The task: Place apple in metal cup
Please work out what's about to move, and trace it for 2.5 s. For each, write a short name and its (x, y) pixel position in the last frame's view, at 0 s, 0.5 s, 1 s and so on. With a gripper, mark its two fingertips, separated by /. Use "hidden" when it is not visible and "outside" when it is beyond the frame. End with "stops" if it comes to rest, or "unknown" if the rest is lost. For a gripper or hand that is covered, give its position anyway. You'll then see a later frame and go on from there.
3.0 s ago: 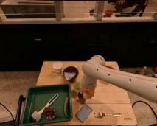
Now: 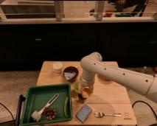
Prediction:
red-yellow apple: (86, 93) (86, 93) (86, 93) (85, 92) (83, 92) (82, 94)
robot's right gripper: (84, 92)/(83, 92) (84, 92)/(83, 92) (84, 92)/(83, 92) (86, 92)/(81, 93) (89, 91)/(74, 93) (90, 90)/(73, 93)

